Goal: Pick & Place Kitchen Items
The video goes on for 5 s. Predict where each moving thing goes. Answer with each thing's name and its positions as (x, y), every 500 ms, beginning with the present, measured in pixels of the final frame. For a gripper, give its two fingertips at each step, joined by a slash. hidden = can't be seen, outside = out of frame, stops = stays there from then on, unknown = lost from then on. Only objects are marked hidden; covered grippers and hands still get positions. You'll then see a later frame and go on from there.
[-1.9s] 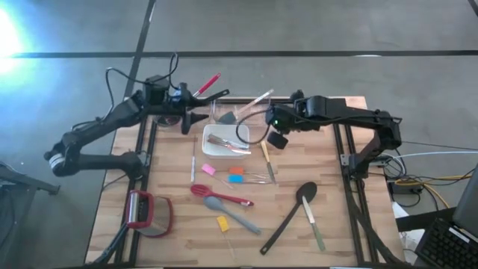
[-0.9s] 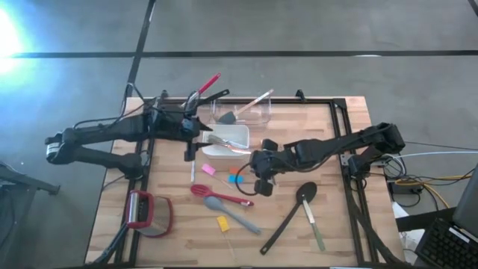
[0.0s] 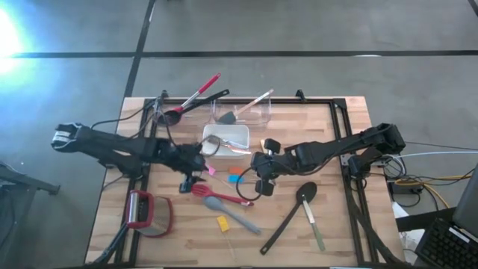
robot's left gripper: (208, 171)/(207, 181) (214, 201)/(210, 211) (217, 214)/(212, 223) (223, 219)/(217, 227) (228, 218)/(220, 226) (224, 218)/(217, 226) (223, 219)/(217, 227) (224, 220)/(219, 227) (226, 215)/(221, 221) (221, 227)/(215, 232) (234, 223)/(226, 227)
robot's right gripper: (253, 169)/(254, 166) (254, 168)/(254, 166) (253, 167)/(253, 165) (252, 167)/(253, 164) (252, 167)/(253, 164) (253, 167)/(253, 165) (250, 175)/(251, 173) (247, 213)/(248, 211) (248, 221)/(249, 219) (248, 220)/(248, 218) (256, 215)/(257, 213)

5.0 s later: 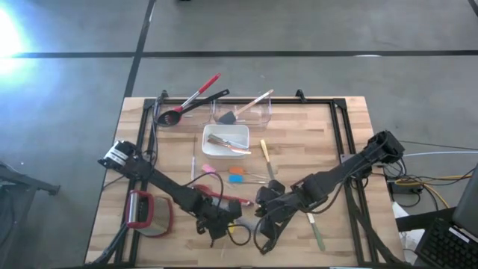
yellow spatula with clear handle: (228, 235) (228, 235) (228, 233) (228, 229) (230, 217) (235, 173) (234, 124) (243, 94) (242, 102) (242, 106) (242, 111)
robot's left gripper: (234, 223)/(226, 227) (233, 225)/(225, 227) (233, 229)/(227, 230) (227, 228)/(226, 228) (210, 212)/(209, 213) (225, 164)/(224, 166) (227, 120)/(228, 122) (235, 102)/(236, 103) (235, 113)/(235, 114) (230, 115)/(231, 116) (230, 108)/(233, 115)
robot's right gripper: (256, 215)/(257, 213) (260, 211)/(260, 208) (260, 210)/(261, 208) (260, 211)/(261, 208) (261, 209)/(262, 206) (260, 168)/(261, 166) (262, 140)/(263, 138) (269, 127)/(271, 125) (275, 128)/(277, 126) stops

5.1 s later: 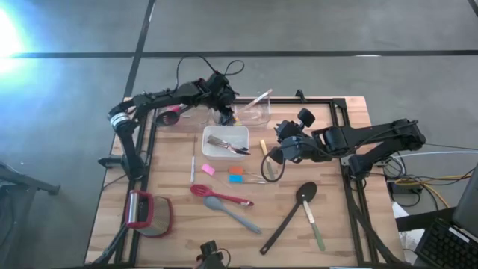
green-handled knife: (314, 223) (314, 223) (314, 223) (314, 223) (314, 223) (314, 223) (314, 222) (314, 217) (315, 211) (299, 185) (280, 163)
robot's left gripper: (230, 105)/(233, 112) (222, 92)/(225, 101) (220, 121)/(221, 130) (223, 129)/(224, 138) (223, 126)/(224, 135) (223, 124)/(224, 133) (223, 124)/(224, 134) (223, 125)/(224, 134) (223, 125)/(224, 135) (224, 125)/(225, 134) (225, 133)/(223, 143)
robot's right gripper: (275, 128)/(277, 126) (276, 129)/(277, 126) (275, 130)/(277, 128) (304, 181)/(306, 180) (313, 215)/(317, 214) (311, 228)/(319, 225) (312, 229)/(319, 227) (313, 227)/(318, 226) (318, 227)/(319, 227) (294, 183)/(295, 182) (280, 153)/(281, 152)

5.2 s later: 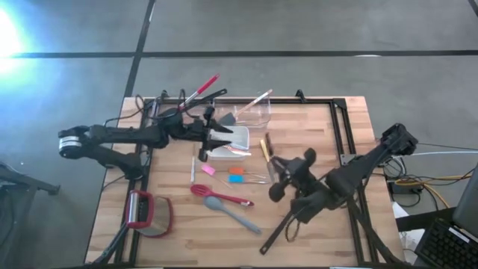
green-handled knife: (273, 155) (256, 148) (249, 138) (246, 136) (244, 135) (229, 127) (233, 137) (230, 145) (229, 144) stops
robot's left gripper: (233, 132)/(232, 141) (244, 136)/(240, 146) (248, 131)/(245, 141) (250, 133)/(248, 140) (248, 135)/(247, 139) (231, 126)/(231, 130) (225, 135)/(224, 138) (223, 141)/(222, 144) (220, 139)/(219, 142) (222, 134)/(219, 144) (223, 133)/(221, 144)
robot's right gripper: (272, 158)/(273, 157) (251, 150)/(252, 148) (249, 135)/(249, 133) (242, 134)/(243, 133) (243, 136)/(243, 134) (259, 145)/(263, 136) (280, 139)/(284, 132) stops

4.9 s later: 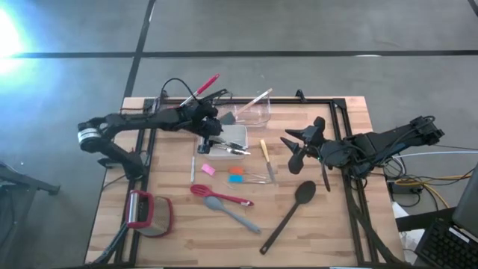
red slotted spoon: (219, 196) (219, 196) (219, 196) (219, 196) (219, 194) (220, 192) (220, 191) (218, 183) (214, 158) (208, 130) (200, 106)
robot's left gripper: (223, 132)/(221, 143) (230, 155)/(224, 167) (227, 176)/(220, 188) (224, 184)/(218, 195) (224, 187)/(219, 198) (224, 191)/(220, 200) (223, 192)/(223, 194) (222, 188)/(221, 190) (218, 158)/(217, 160) (211, 123)/(211, 126) (205, 99)/(206, 101)

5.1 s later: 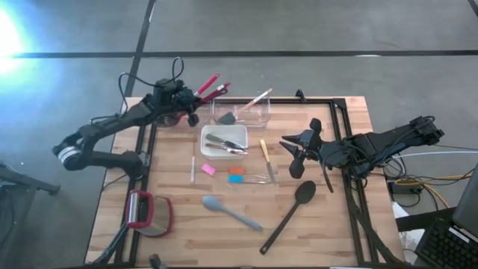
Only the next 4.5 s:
red slotted spoon: (199, 103) (190, 105) (188, 106) stops
robot's left gripper: (204, 100)/(205, 102) (193, 102)/(194, 104) (191, 106)/(192, 108) (187, 109)/(191, 115) (184, 100)/(189, 106) (190, 101)/(192, 108) (196, 128)/(195, 135) (204, 155)/(203, 162) stops
robot's right gripper: (280, 142)/(282, 138) (280, 142)/(281, 139) (280, 142)/(282, 138) (280, 142)/(281, 139) (280, 142)/(282, 139) (279, 142)/(281, 139) (270, 148)/(272, 144) (259, 165)/(260, 161) (247, 181)/(247, 178) (242, 185)/(242, 183)

